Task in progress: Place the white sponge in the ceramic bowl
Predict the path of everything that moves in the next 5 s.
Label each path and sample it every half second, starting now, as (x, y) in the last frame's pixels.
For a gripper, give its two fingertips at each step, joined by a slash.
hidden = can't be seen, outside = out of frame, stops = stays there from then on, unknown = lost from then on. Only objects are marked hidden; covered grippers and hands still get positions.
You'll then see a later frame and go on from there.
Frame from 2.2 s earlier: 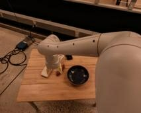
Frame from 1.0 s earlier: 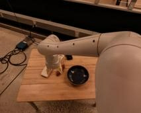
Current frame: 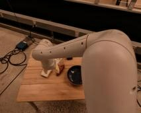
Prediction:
white sponge: (46, 72) (46, 72) (46, 72) (46, 72) (46, 72) (46, 72) (46, 72) (46, 72) (46, 70) (51, 67) (59, 65)
robot's right gripper: (47, 74)/(60, 73) (44, 75)/(57, 75) (42, 76)/(54, 75) (39, 75)/(50, 74) (40, 74)/(51, 73) (41, 72)/(52, 72) (42, 72)/(53, 73) (44, 73)/(51, 74) (47, 72)/(48, 72) (50, 68)/(51, 69) (59, 67)/(60, 67)

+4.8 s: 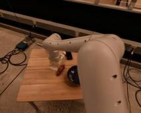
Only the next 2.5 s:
white sponge: (55, 65) (65, 65) (72, 69) (75, 71) (76, 73) (76, 75)
robot's right gripper: (55, 67)/(56, 67) (65, 67)/(66, 67) (72, 69)/(73, 70) (72, 70)/(81, 74) (71, 70)/(84, 76) (71, 69)/(84, 75)

